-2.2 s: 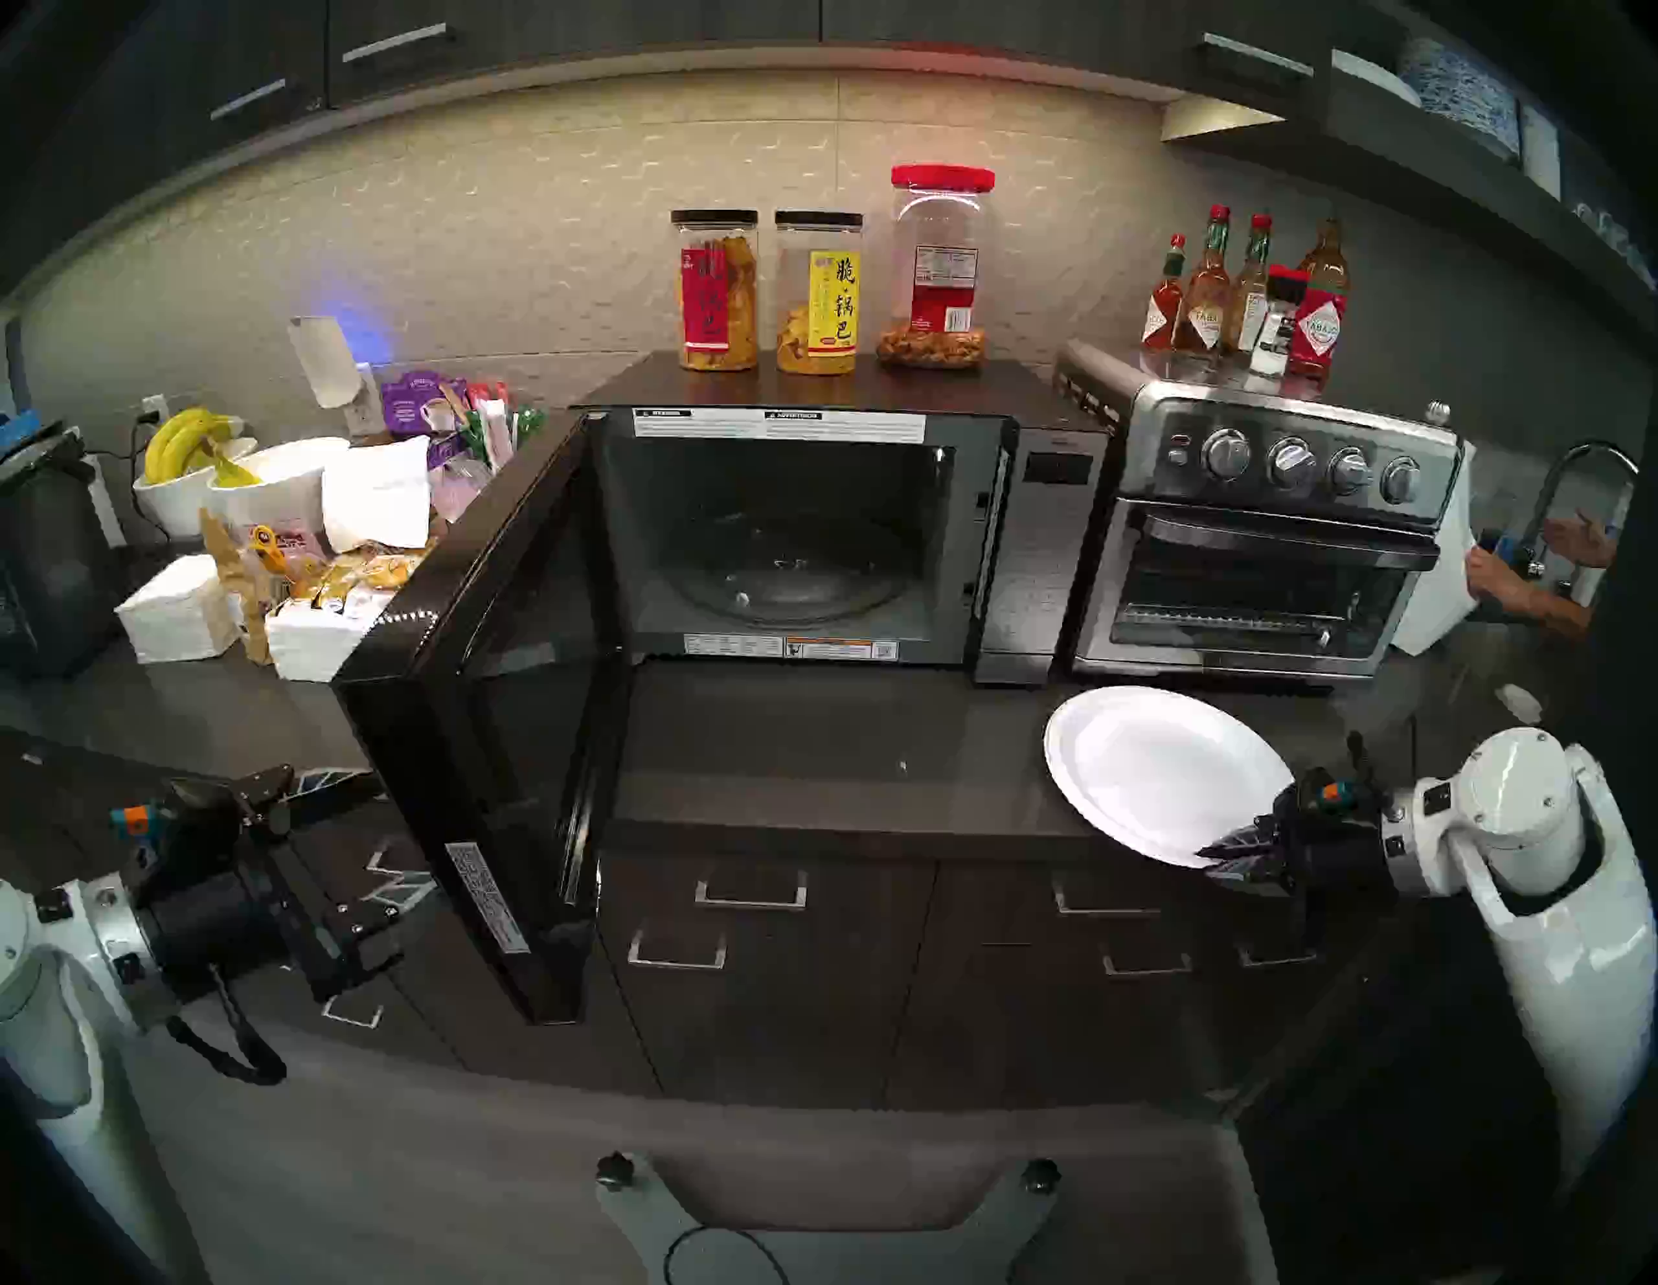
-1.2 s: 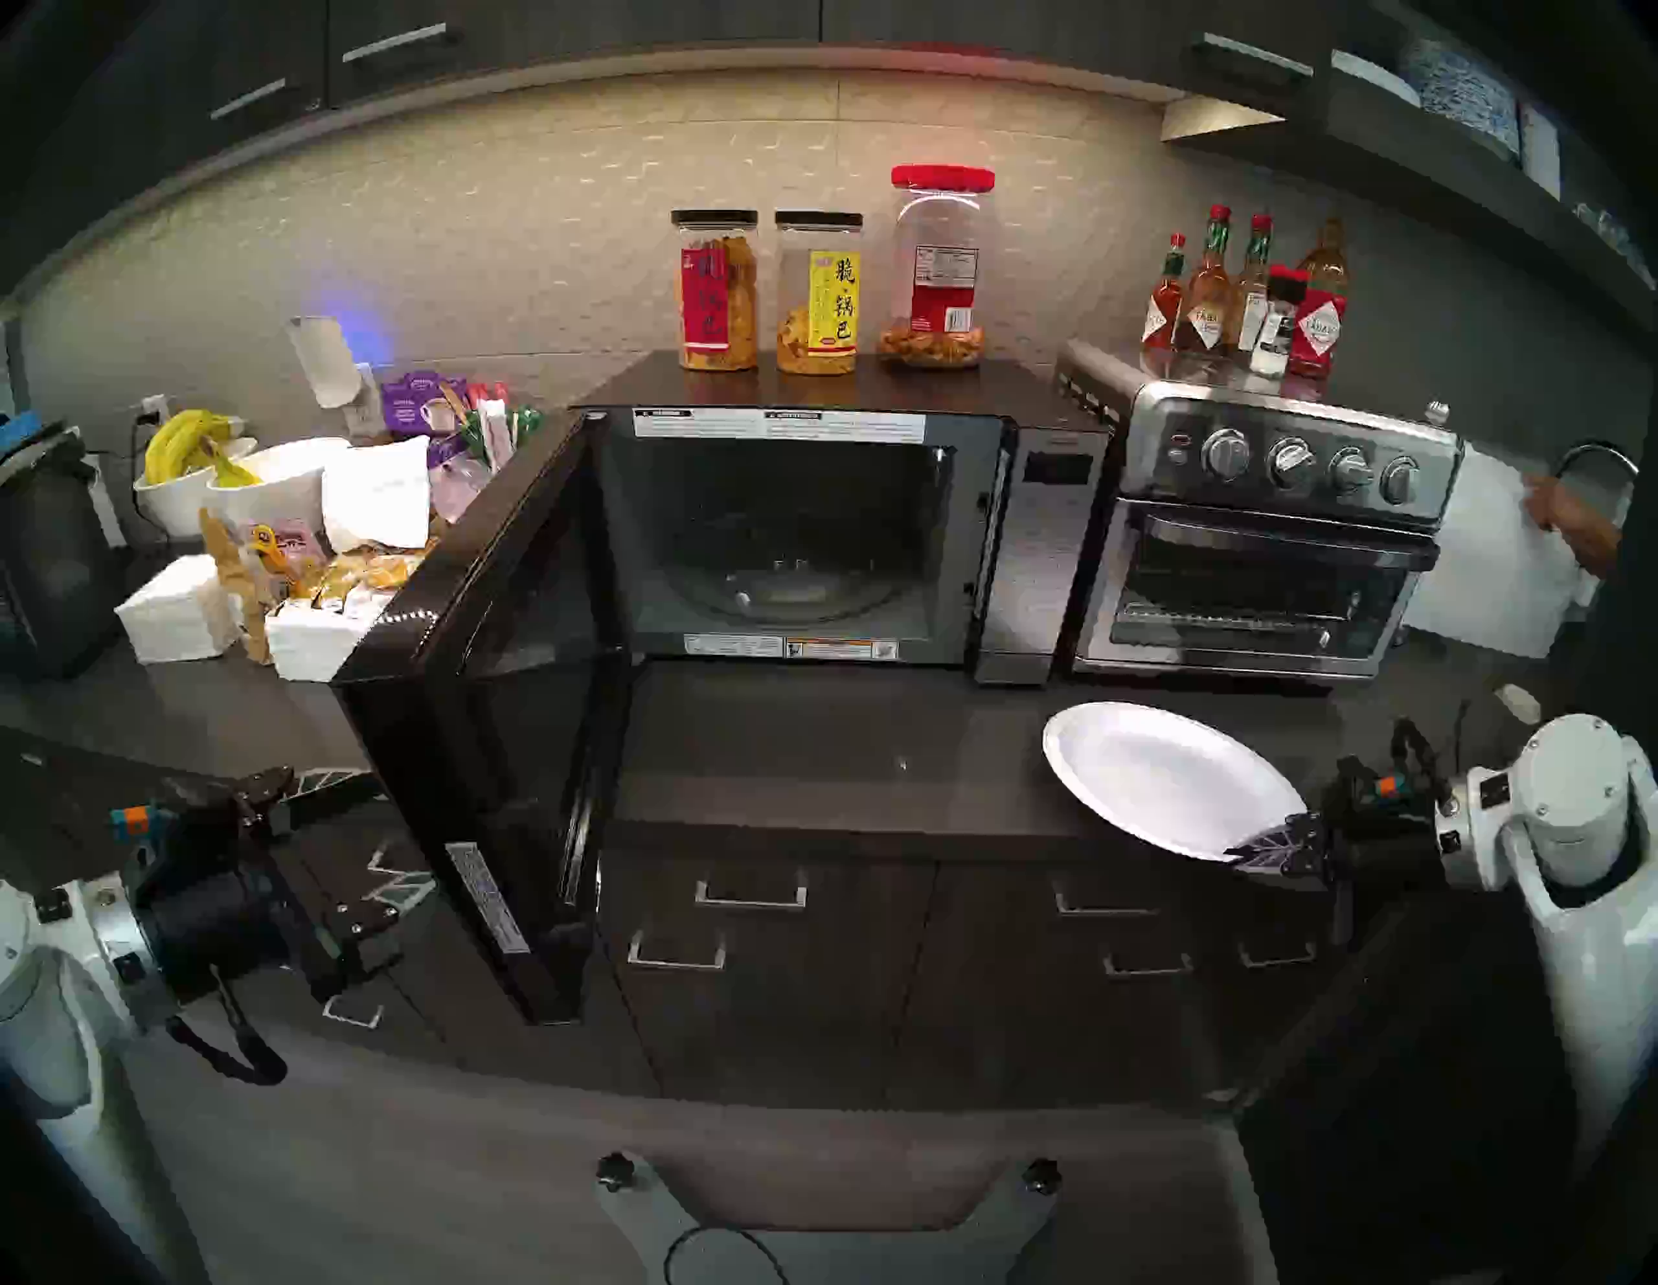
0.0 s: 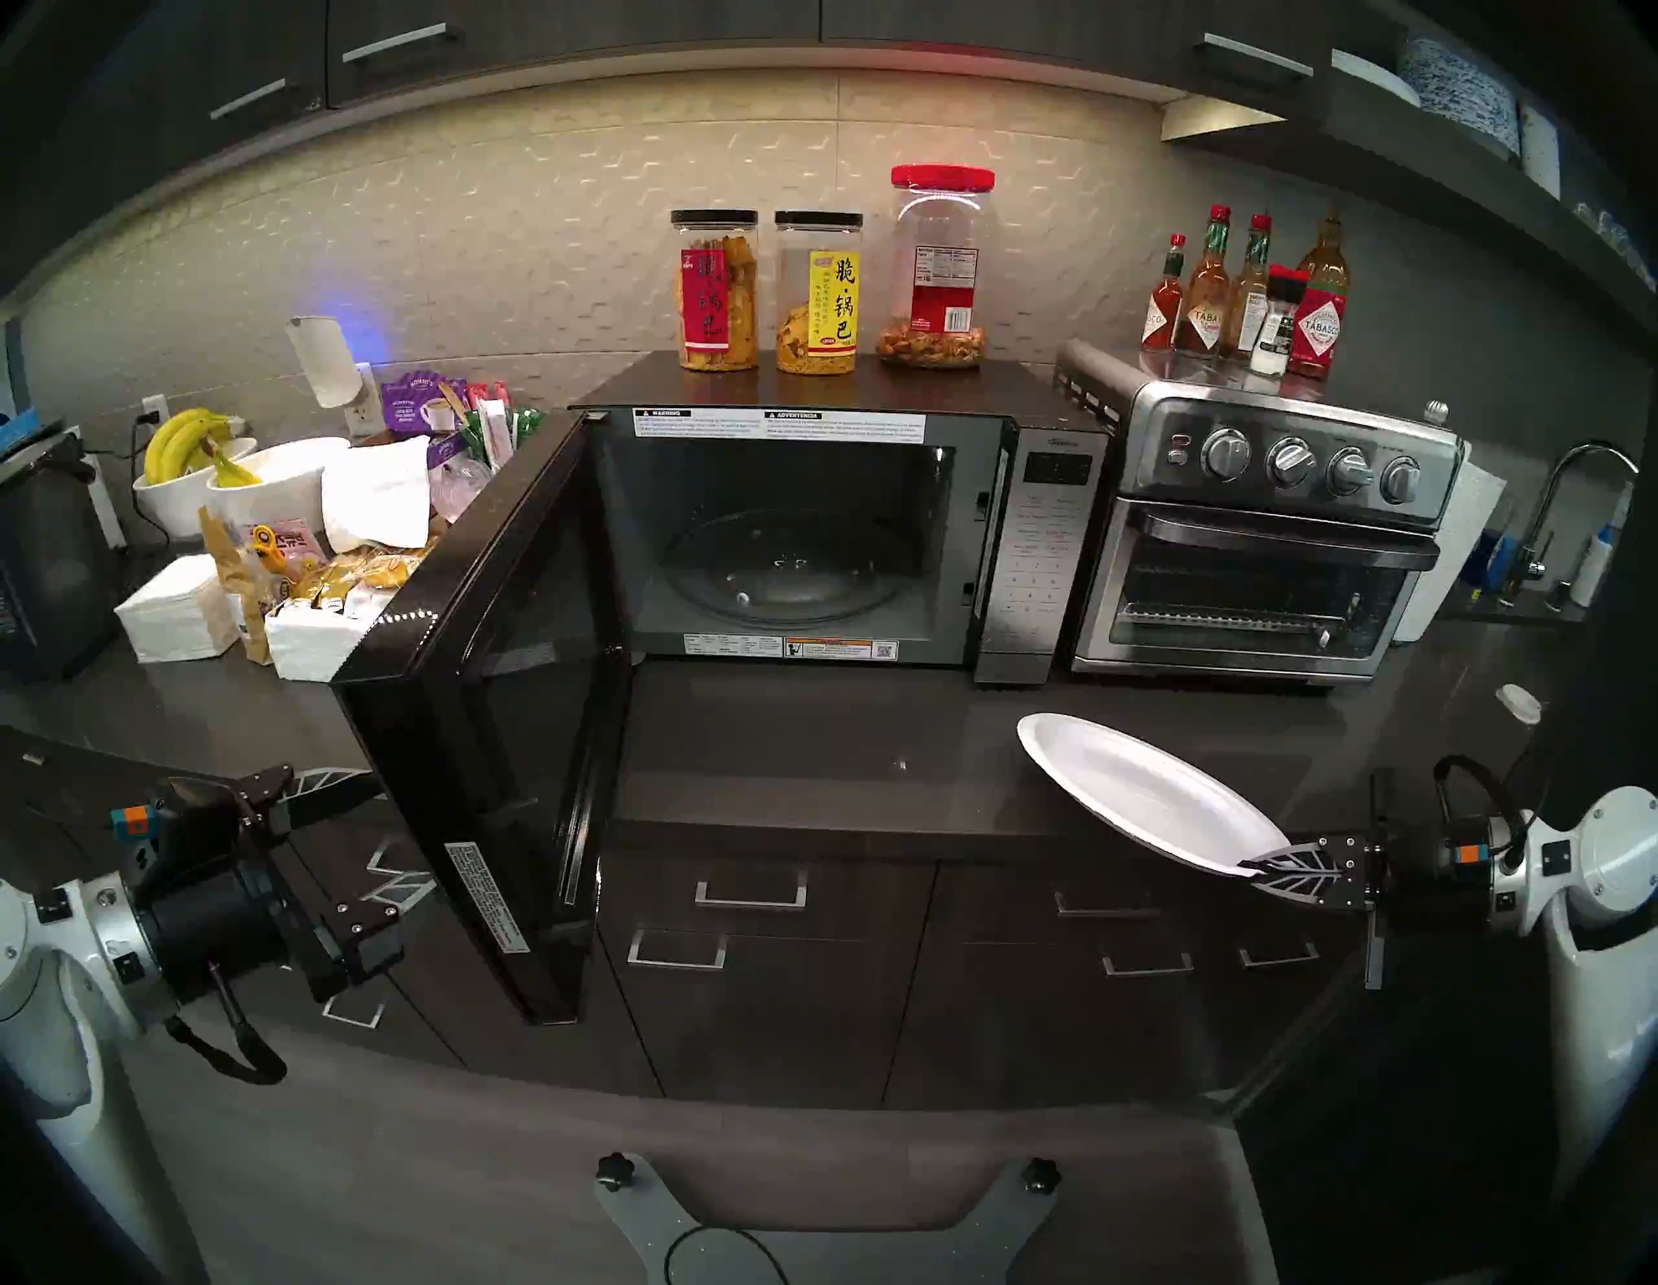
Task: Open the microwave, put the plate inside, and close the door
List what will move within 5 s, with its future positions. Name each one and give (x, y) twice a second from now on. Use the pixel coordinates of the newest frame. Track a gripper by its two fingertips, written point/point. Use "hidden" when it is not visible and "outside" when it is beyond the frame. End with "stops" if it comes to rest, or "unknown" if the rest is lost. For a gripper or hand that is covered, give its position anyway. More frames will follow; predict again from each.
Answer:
white paper plate: (1155, 795) (1123, 789) (1083, 786) (1042, 776) (1000, 765) (959, 758) (921, 755) (893, 726) (873, 706) (837, 700) (813, 671)
robot's right gripper: (1242, 872)/(1241, 876) (1221, 860)/(1221, 864) (1192, 861)/(1191, 866) (1163, 822)/(1162, 827) (1110, 839)/(1109, 843) (1062, 844)/(1061, 848) (1019, 835)/(1019, 839) (980, 797)/(980, 800) (956, 778)/(956, 781) (912, 769)/(912, 772) (880, 740)/(881, 743)

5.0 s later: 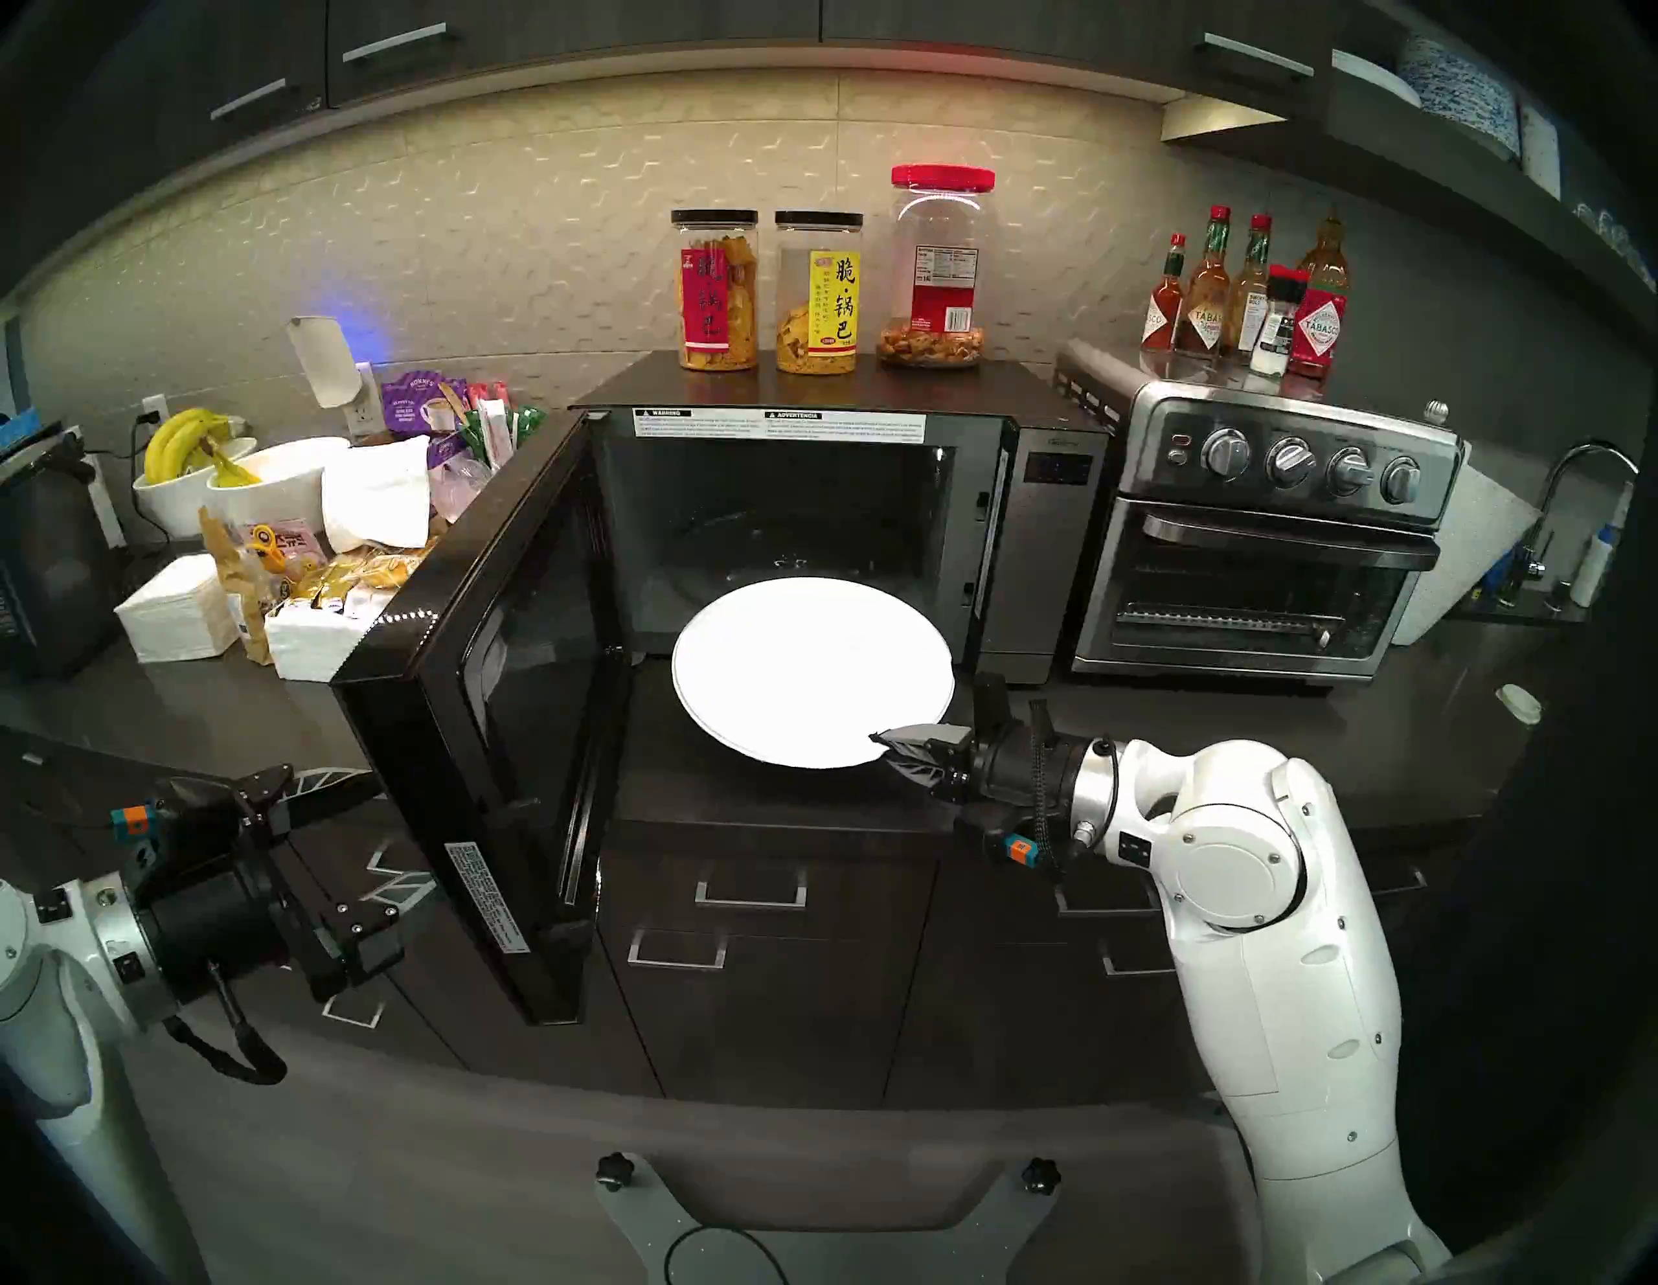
white paper plate: (813, 671) (803, 645) (795, 614) (789, 603) (781, 590) (775, 578) (775, 573) (775, 568) (775, 560) stops
robot's right gripper: (880, 740)/(881, 743) (859, 706)/(860, 709) (844, 671)/(844, 674) (832, 645)/(832, 648) (825, 631)/(825, 634) (816, 613)/(817, 615) (812, 608)/(812, 611) (808, 603)/(808, 606) (809, 596)/(810, 598) (809, 581)/(809, 583) (810, 579)/(810, 581)

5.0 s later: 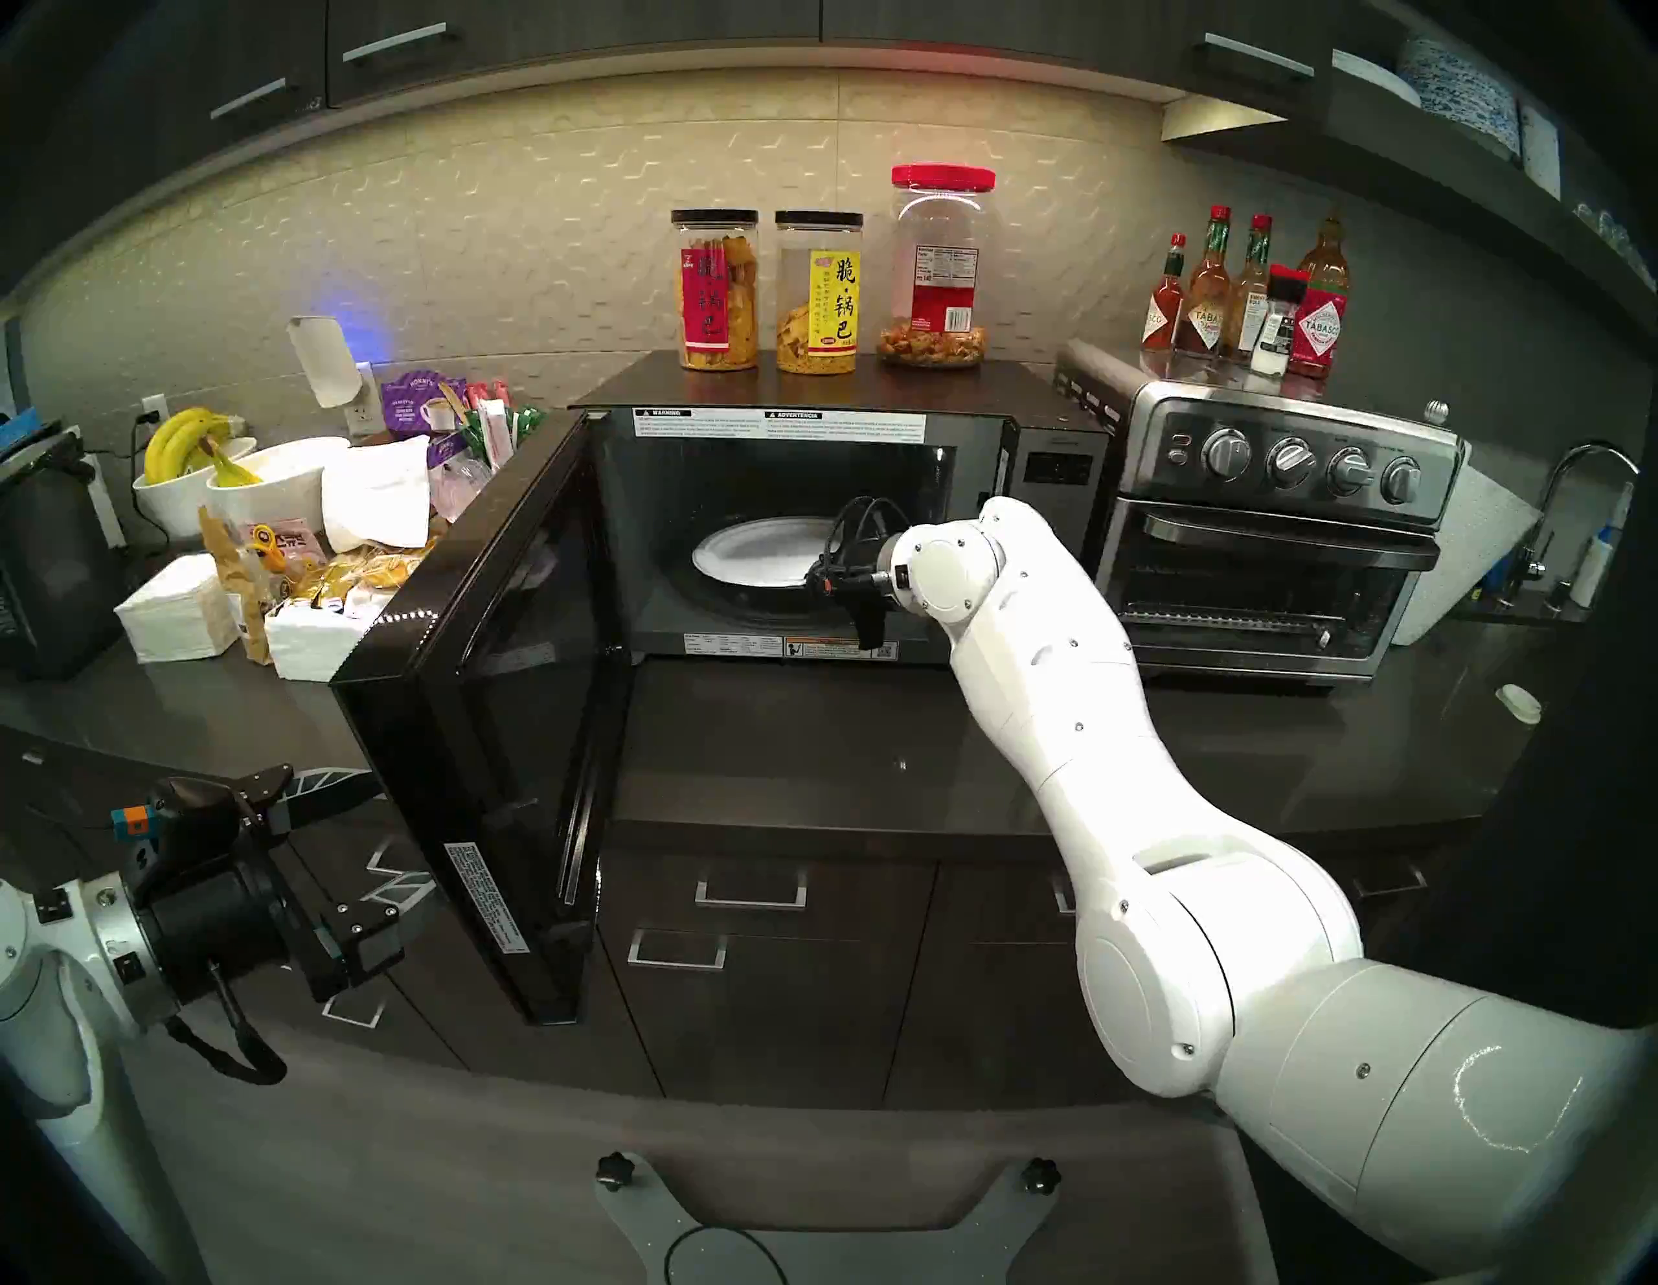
robot's right gripper: (810, 579)/(810, 581) (809, 576)/(811, 594) (807, 553)/(817, 620) (824, 558)/(837, 628) (867, 591)/(884, 663) (917, 559)/(924, 638) (949, 597)/(957, 680) (993, 610)/(995, 688) (1042, 614)/(1032, 680) (1114, 650)/(1101, 714) (1141, 675)/(1134, 737)

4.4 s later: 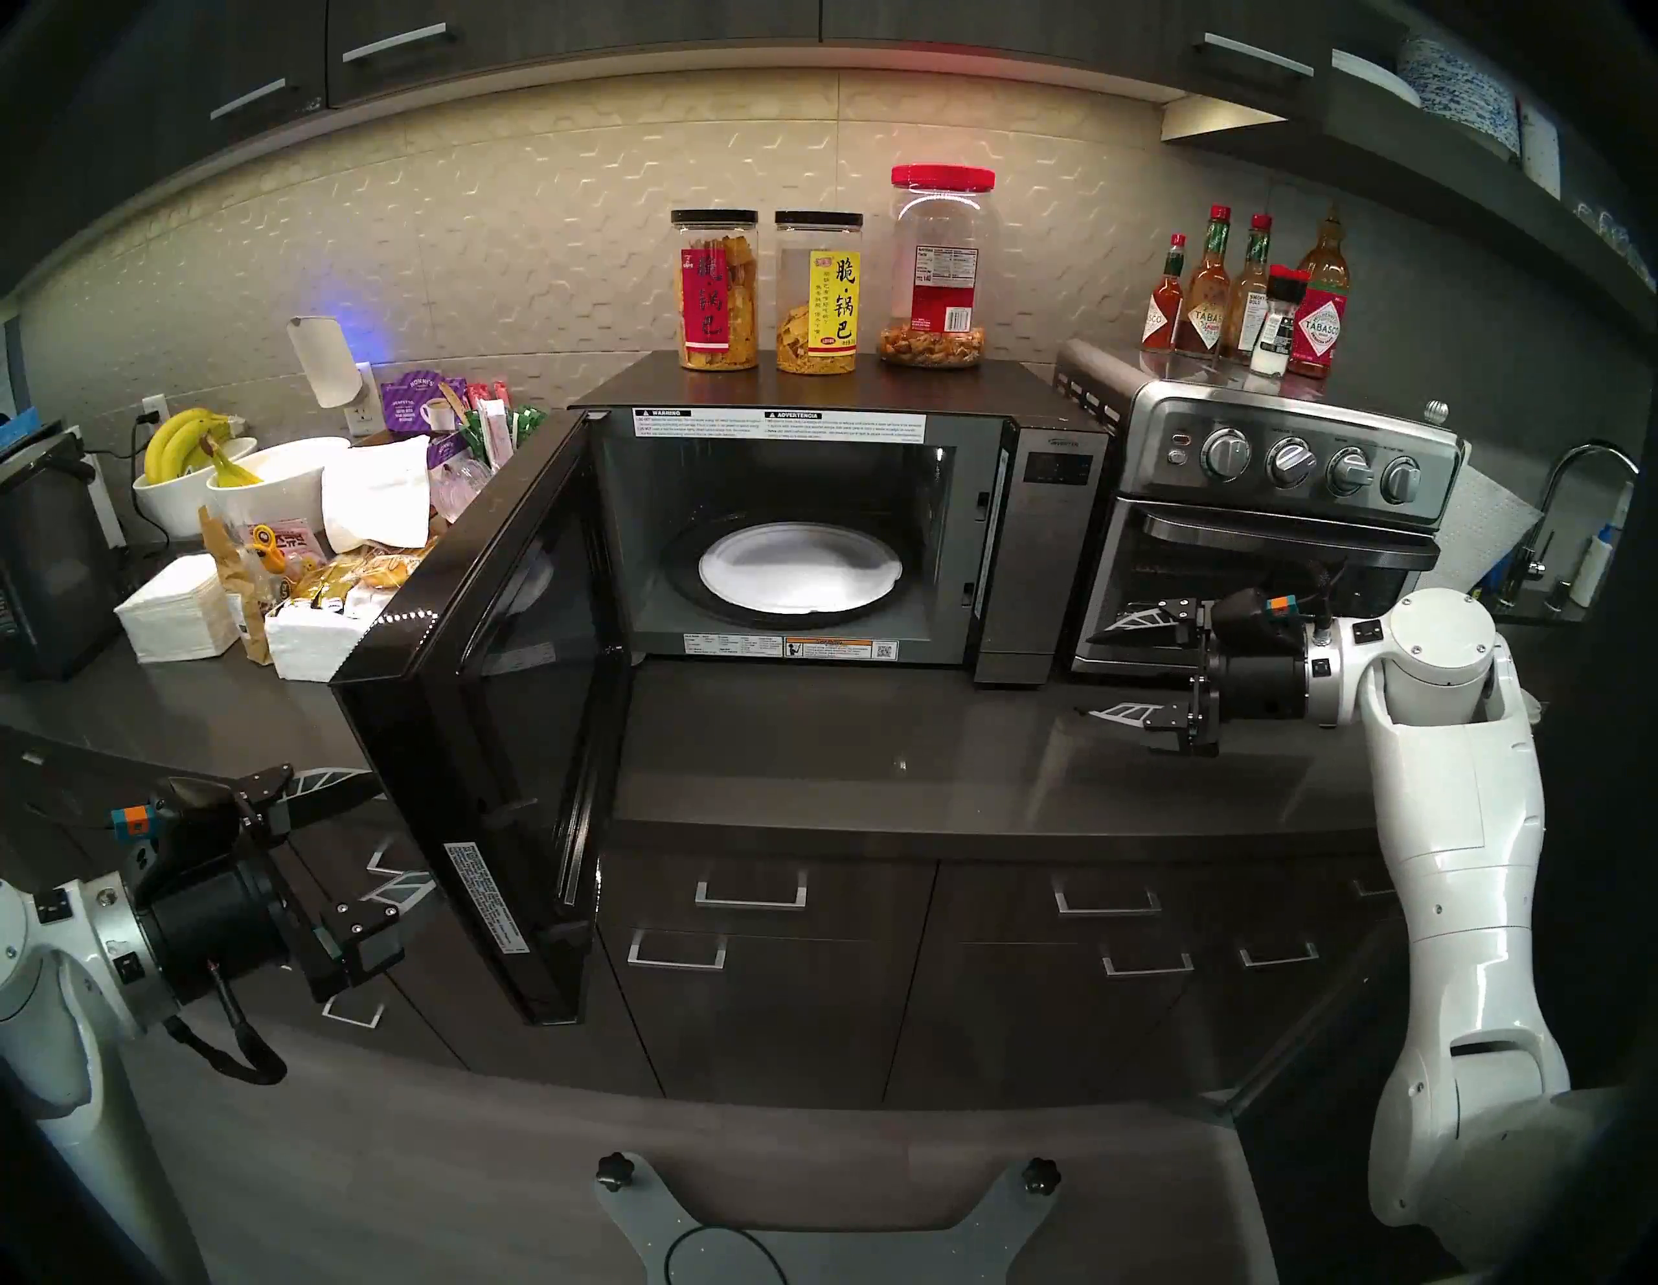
black microwave door: (505, 700) (505, 700) (505, 700) (505, 700) (505, 700) (505, 700) (472, 700) (459, 700) (547, 690) (661, 674) (749, 645)
robot's left gripper: (400, 782)/(466, 853) (400, 782)/(466, 853) (399, 782)/(466, 853) (399, 782)/(466, 853) (399, 782)/(466, 853) (396, 778)/(462, 847) (354, 751)/(417, 805) (367, 723)/(424, 768) (457, 706)/(511, 754) (579, 682)/(638, 727) (661, 659)/(725, 696)
robot's right gripper: (1099, 646)/(1086, 711) (1138, 671)/(1131, 733) (1150, 684)/(1144, 743) stops

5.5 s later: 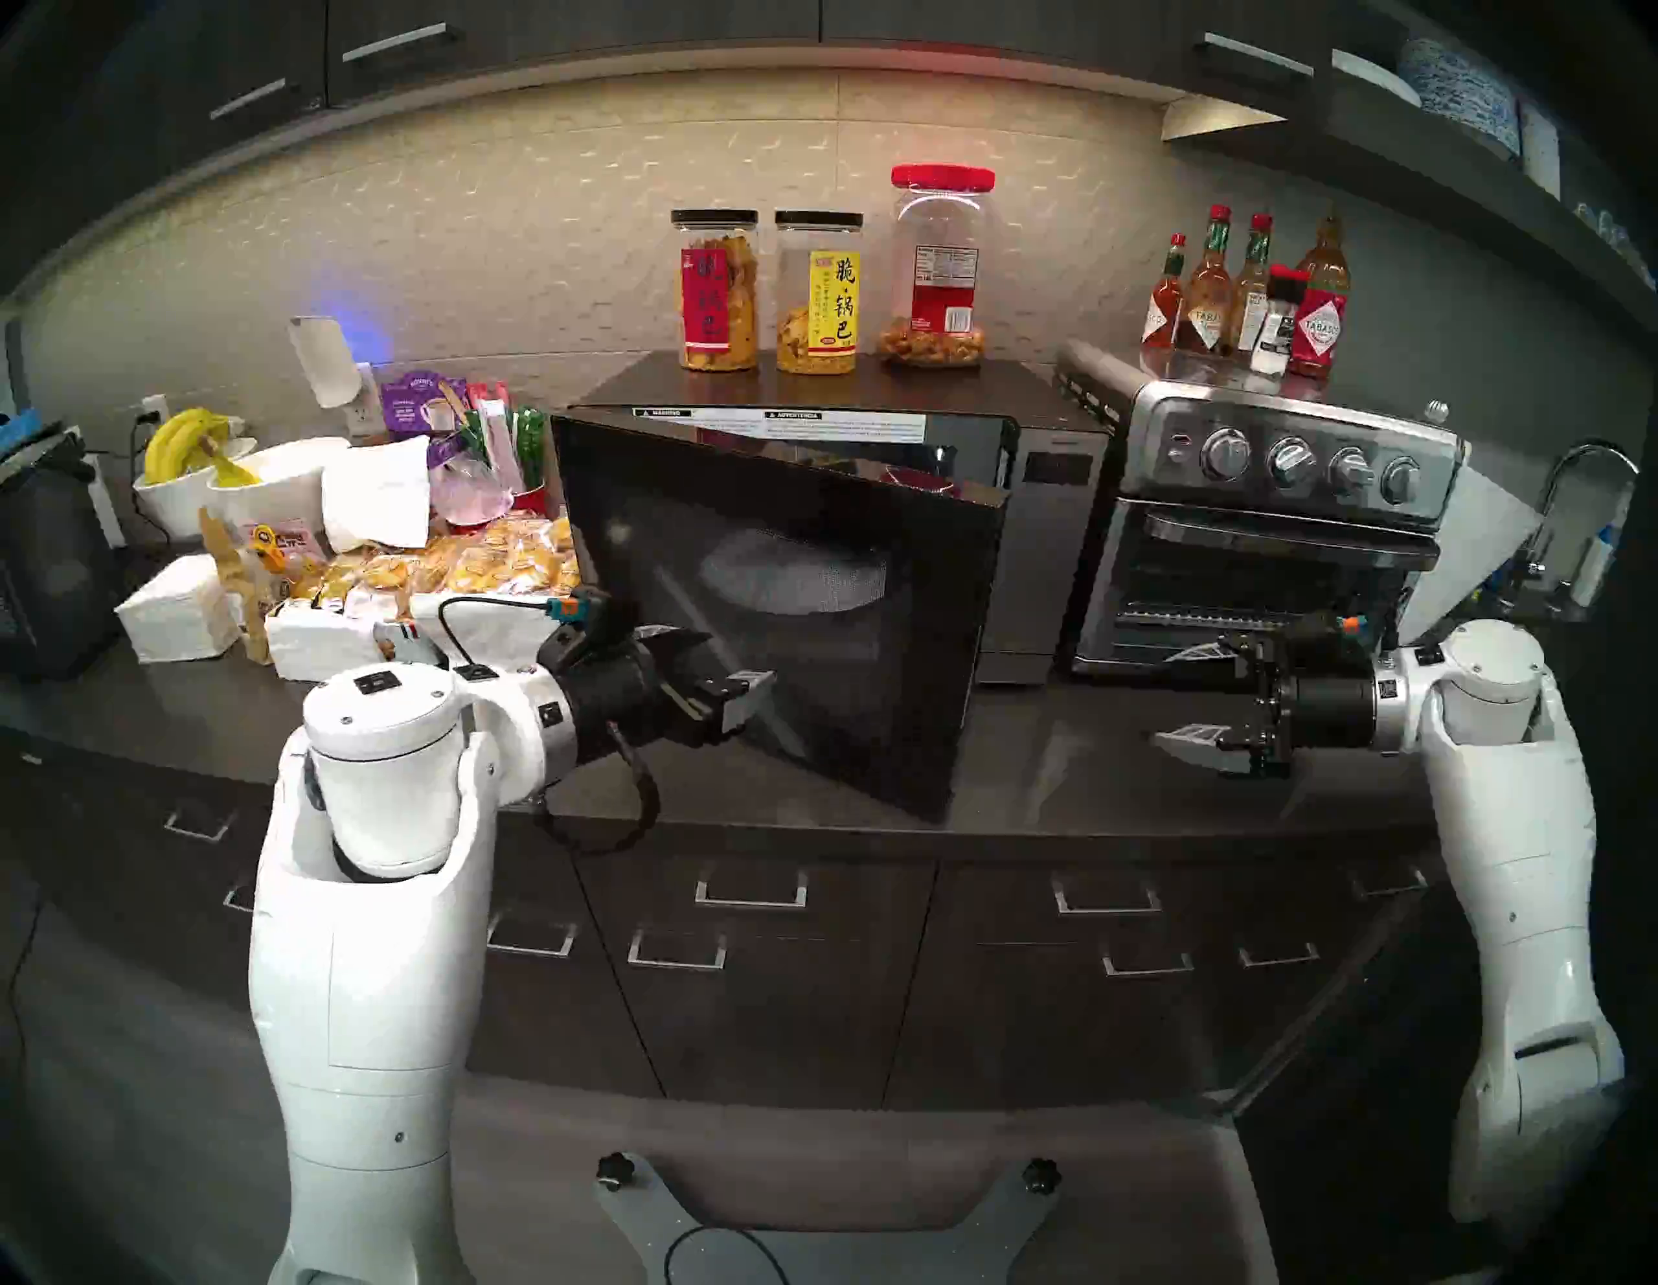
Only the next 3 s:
black microwave door: (782, 598) (785, 580) (787, 562) stops
robot's left gripper: (709, 638)/(775, 669) (752, 606)/(820, 636) (768, 580)/(838, 607) (763, 573)/(832, 598) (751, 561)/(815, 580) (758, 560)/(822, 578) (723, 581)/(789, 603)

